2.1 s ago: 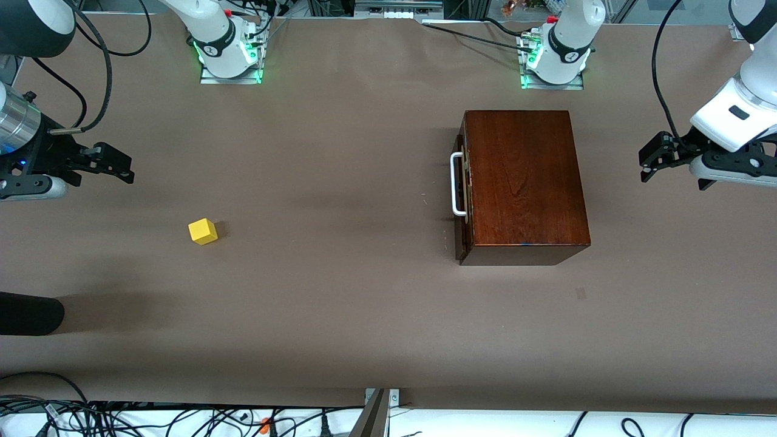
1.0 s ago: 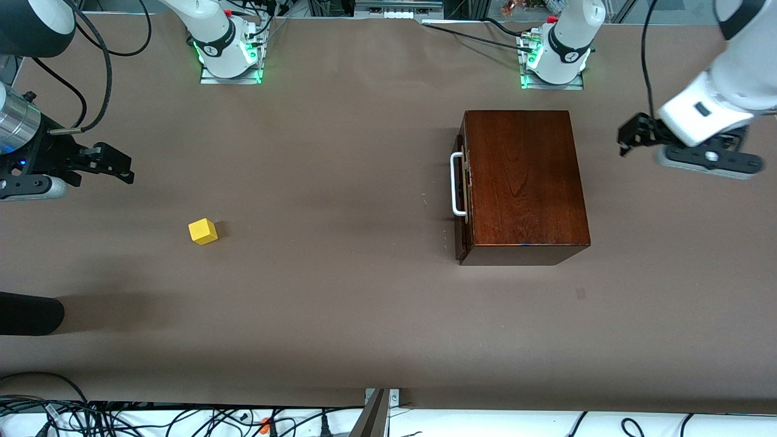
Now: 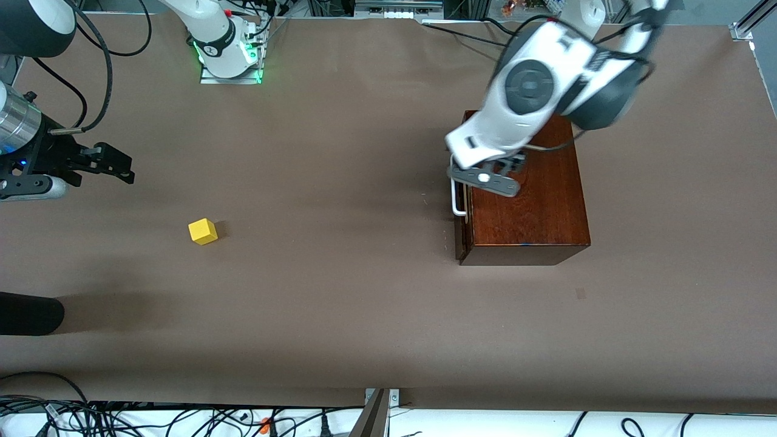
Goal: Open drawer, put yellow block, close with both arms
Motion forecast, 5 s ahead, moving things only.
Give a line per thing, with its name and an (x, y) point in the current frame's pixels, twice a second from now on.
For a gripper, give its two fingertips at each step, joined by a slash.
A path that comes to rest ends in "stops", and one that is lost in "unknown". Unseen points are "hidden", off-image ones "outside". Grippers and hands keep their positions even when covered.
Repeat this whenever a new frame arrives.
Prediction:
wooden drawer with white handle: (516, 186) (516, 186) (516, 186) (516, 186) (516, 186) (516, 186) (503, 186) (490, 186) (473, 186) stops
robot's left gripper: (462, 156)/(501, 168) (425, 164)/(461, 169) (426, 181)/(460, 182) (428, 184)/(461, 185) (424, 185)/(457, 185) (423, 186)/(456, 185) (411, 185)/(443, 186) (394, 186)/(427, 188) (377, 184)/(410, 186) (373, 185)/(407, 187) (399, 174)/(437, 172)
robot's right gripper: (82, 181)/(130, 179) (82, 181)/(130, 179) (82, 181)/(130, 179) (82, 181)/(130, 179) (82, 181)/(130, 179) (82, 181)/(130, 179) (82, 181)/(130, 179) (82, 181)/(130, 179) (79, 187)/(128, 185) (90, 197)/(138, 194) (95, 202)/(141, 199)

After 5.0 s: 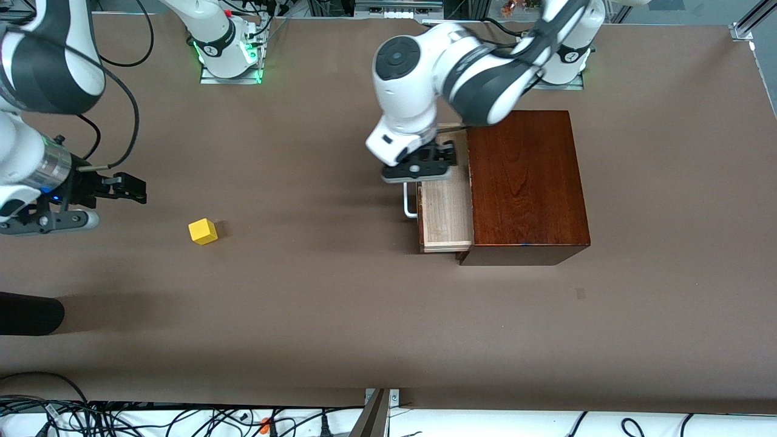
yellow block: (203, 231) (203, 231) (203, 231) (203, 231) (203, 231) (203, 231) (203, 231) (246, 229) (291, 227) (335, 223) (376, 203)
robot's left gripper: (404, 174)/(442, 171) (491, 182)/(535, 181) (588, 174)/(635, 180) (633, 168)/(683, 171) (632, 154)/(682, 156) stops
robot's right gripper: (96, 203)/(142, 199) (131, 223)/(171, 213) (153, 238)/(185, 222) (170, 249)/(200, 235) (174, 244)/(204, 231) (176, 241)/(206, 227) (185, 237)/(213, 223) (194, 235)/(211, 227) (233, 244)/(248, 230) (329, 231)/(339, 211) (391, 208)/(396, 187)

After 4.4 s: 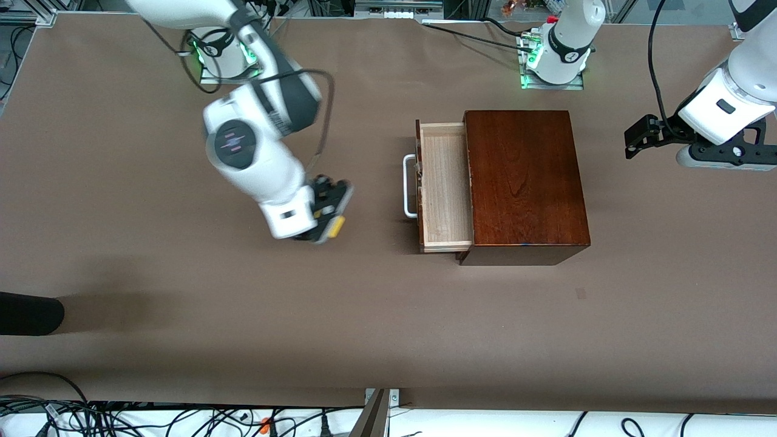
yellow block: (330, 226) (371, 206) (412, 186) (446, 169) (436, 172) stops
robot's left gripper: (629, 154)/(679, 157) (628, 154)/(678, 157) (629, 154)/(678, 157) (628, 153)/(678, 156) (628, 153)/(678, 156) (630, 152)/(680, 155) (628, 154)/(678, 157) (615, 150)/(664, 157) (558, 135)/(593, 163) (474, 149)/(496, 185) (396, 166)/(408, 200)
robot's right gripper: (318, 232)/(330, 212) (384, 213)/(390, 193) (432, 178)/(435, 158) (442, 178)/(443, 159) (433, 181)/(434, 163) (433, 182)/(434, 165) (432, 192)/(435, 161) (402, 188)/(414, 152) (250, 228)/(285, 191) (112, 183)/(160, 158) (84, 118)/(135, 110)

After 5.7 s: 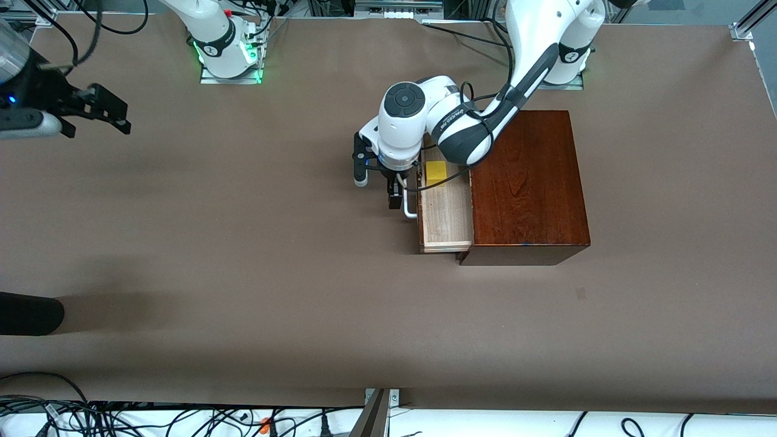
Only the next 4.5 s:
yellow block: (436, 172) (447, 172) (457, 172) hidden hidden hidden hidden hidden hidden hidden
wooden drawer with white handle: (469, 186) (480, 186) (492, 186) (512, 186) stops
robot's left gripper: (392, 174)/(393, 205) (401, 176)/(401, 206) (419, 175)/(421, 207) (443, 179)/(447, 212) (444, 182)/(450, 215) (451, 150)/(475, 181) (555, 160)/(597, 186) (614, 161)/(666, 173) (638, 169)/(688, 167) (637, 166)/(687, 168)
robot's right gripper: (76, 133)/(126, 130) (75, 148)/(126, 146) (73, 155)/(124, 154) (71, 156)/(121, 155) stops

